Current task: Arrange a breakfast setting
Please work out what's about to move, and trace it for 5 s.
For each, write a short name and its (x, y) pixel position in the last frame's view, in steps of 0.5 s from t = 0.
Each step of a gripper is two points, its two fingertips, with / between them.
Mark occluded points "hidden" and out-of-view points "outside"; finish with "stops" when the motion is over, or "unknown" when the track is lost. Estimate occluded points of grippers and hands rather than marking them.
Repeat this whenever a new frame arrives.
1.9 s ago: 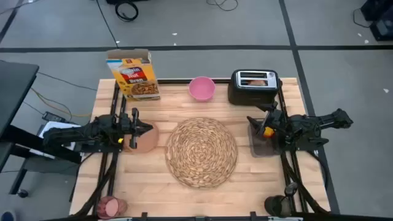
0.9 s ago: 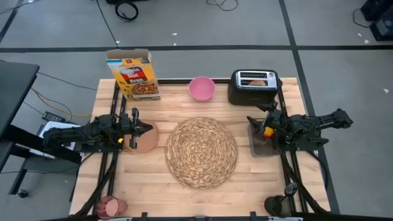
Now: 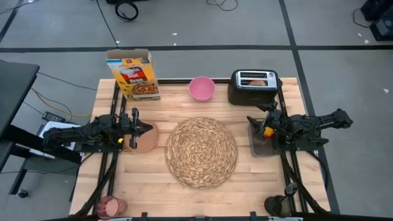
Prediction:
terracotta plate: (141, 136) (141, 136) (141, 136) (141, 136) (141, 136) (141, 136) (141, 136) (142, 135) (143, 134) (167, 150) (182, 161)
robot's left gripper: (153, 126)/(153, 128) (152, 124)/(151, 125) (156, 115)/(156, 116) (172, 117)/(173, 117) (166, 145)/(166, 145) (148, 149)/(151, 151) (149, 147)/(154, 152) (146, 148)/(149, 152) (146, 150)/(146, 151) (158, 166)/(157, 166) (171, 174)/(171, 175)
robot's right gripper: (246, 116)/(253, 103) (246, 116)/(253, 103) (246, 116)/(253, 103) (247, 115)/(253, 103) (251, 122)/(250, 109) (231, 140)/(227, 126) (227, 132)/(219, 125) (213, 129)/(213, 122) (212, 135)/(212, 123) (221, 137)/(222, 122) (229, 149)/(230, 133)

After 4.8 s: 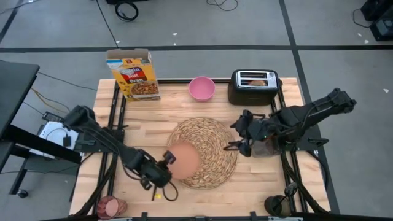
pink bowl: (202, 89) (202, 89) (202, 89) (202, 89) (202, 88) (202, 86) (202, 84) (204, 108) (207, 138) (208, 141) (209, 142)
robot's left gripper: (168, 173)/(168, 173) (172, 175)/(171, 176) (171, 180)/(168, 183) (174, 158)/(174, 164) (188, 149)/(188, 155) (189, 143)/(189, 149) (181, 129)/(181, 136) (165, 133)/(164, 140) (158, 150)/(156, 158) (155, 153)/(153, 160) (158, 143)/(156, 150)
robot's right gripper: (228, 144)/(230, 128) (227, 153)/(228, 138) (221, 145)/(223, 130) (205, 110)/(208, 96) (199, 107)/(201, 95) (201, 104)/(201, 100) (201, 100)/(201, 100) (208, 127)/(208, 127) (208, 155)/(208, 155) (209, 158)/(209, 157) (208, 160)/(207, 154)

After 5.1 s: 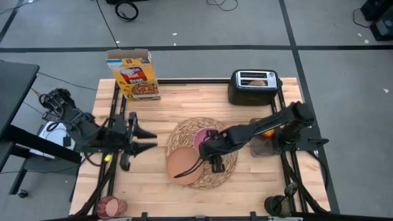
yellow cereal box: (135, 76) (135, 76) (135, 76) (135, 76) (134, 78) (134, 82) (147, 91) (151, 94) (156, 98) (159, 98) (160, 92)
robot's left gripper: (159, 135)/(159, 142) (155, 78)/(159, 87) (135, 48)/(144, 56) (139, 55)/(144, 63) (141, 71)/(142, 78) (146, 84)/(146, 84) (153, 82)/(153, 82) (156, 85)/(156, 85) (157, 93)/(157, 94) stops
robot's right gripper: (208, 159)/(207, 151) (212, 132)/(213, 116) (218, 123)/(219, 107) (223, 130)/(223, 114) (225, 122)/(225, 106) (228, 109)/(229, 92) (223, 105)/(225, 90) (200, 104)/(203, 90) (190, 113)/(190, 97) (183, 117)/(183, 102) (181, 113)/(181, 100)

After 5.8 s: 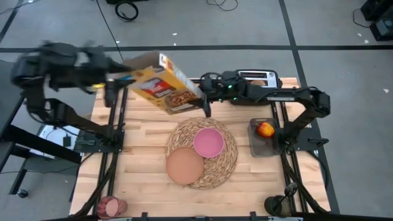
yellow cereal box: (161, 83) (196, 45) (219, 40) (230, 42) (231, 45) (224, 49) (218, 52) (217, 53) (214, 53) (203, 52) (193, 47)
robot's left gripper: (133, 69)/(135, 80) (131, 68)/(136, 79) (158, 71)/(165, 86) (171, 66)/(177, 82) (178, 69)/(182, 86) (182, 73)/(186, 90) (183, 76)/(186, 93) (183, 71)/(187, 89) (194, 74)/(197, 92) (196, 76)/(199, 88) (192, 70)/(194, 83)
robot's right gripper: (188, 100)/(188, 91) (215, 77)/(215, 67) (227, 75)/(226, 64) (232, 76)/(230, 65) (233, 77)/(230, 66) (232, 78)/(229, 67) (230, 81)/(227, 70) (227, 83)/(224, 72) (222, 84)/(219, 73) (221, 85)/(217, 71) (232, 77)/(228, 55)

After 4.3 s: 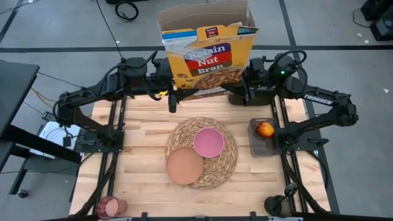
yellow cereal box: (208, 53) (197, 49) (168, 36) (140, 22) (155, 24) (171, 25) (184, 28) (196, 30) (195, 30) (197, 31) (210, 43)
robot's left gripper: (196, 76)/(199, 89) (195, 73)/(197, 86) (177, 54)/(179, 68) (172, 42)/(173, 56) (179, 44)/(180, 58) (193, 50)/(195, 63) (198, 51)/(200, 63) (211, 59)/(214, 71) (211, 59)/(214, 72) (197, 55)/(200, 72) (161, 70)/(165, 86)
robot's right gripper: (220, 84)/(218, 73) (226, 80)/(222, 59) (238, 70)/(236, 48) (222, 76)/(219, 54) (220, 71)/(217, 50) (225, 67)/(220, 48) (230, 68)/(223, 49) (235, 63)/(228, 45) (233, 58)/(230, 46) (233, 58)/(230, 45) (243, 64)/(239, 51)

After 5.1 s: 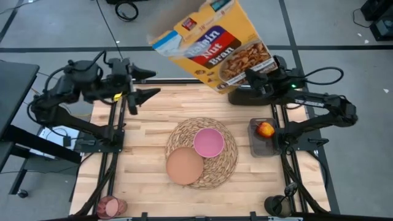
yellow cereal box: (214, 45) (231, 73) (255, 100) (257, 113) (253, 121) (250, 126) (249, 126) (248, 126) (247, 127) stops
robot's left gripper: (158, 74)/(161, 90) (154, 80)/(160, 92) (164, 79)/(173, 87) (171, 85)/(181, 93) (173, 93)/(183, 102) (176, 99)/(186, 108) stops
robot's right gripper: (247, 67)/(243, 55) (263, 88)/(258, 77) (287, 108)/(279, 98) (284, 119)/(278, 109) (277, 121)/(273, 111) (273, 128)/(269, 119) (271, 128)/(268, 119) (269, 127)/(267, 118) (269, 126)/(267, 117) (269, 128)/(267, 119) (267, 128)/(264, 118)

